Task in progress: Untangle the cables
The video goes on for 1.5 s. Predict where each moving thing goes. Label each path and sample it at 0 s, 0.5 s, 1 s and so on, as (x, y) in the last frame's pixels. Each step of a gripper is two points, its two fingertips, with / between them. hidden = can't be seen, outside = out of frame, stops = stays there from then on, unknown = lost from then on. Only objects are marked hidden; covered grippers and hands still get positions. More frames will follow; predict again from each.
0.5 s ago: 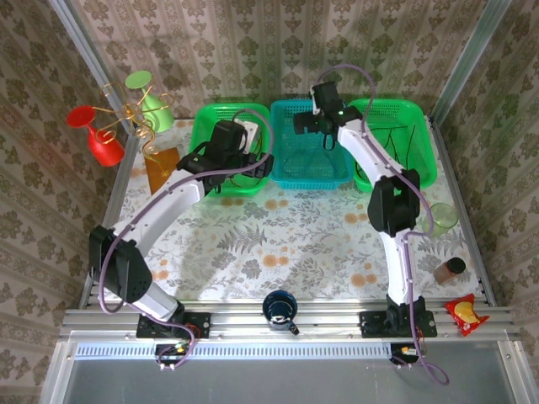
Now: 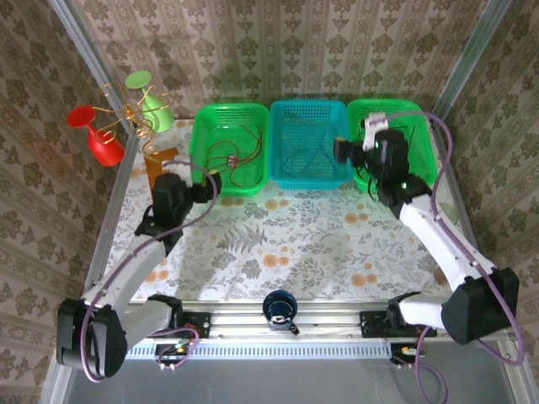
robot's left gripper: (184, 173)/(214, 173) (155, 200)/(186, 196) (162, 202)/(192, 201) (160, 190)/(189, 189)
robot's right gripper: (341, 138)/(375, 135) (370, 186)/(401, 189) (367, 195)/(396, 198) (365, 185)/(395, 188)

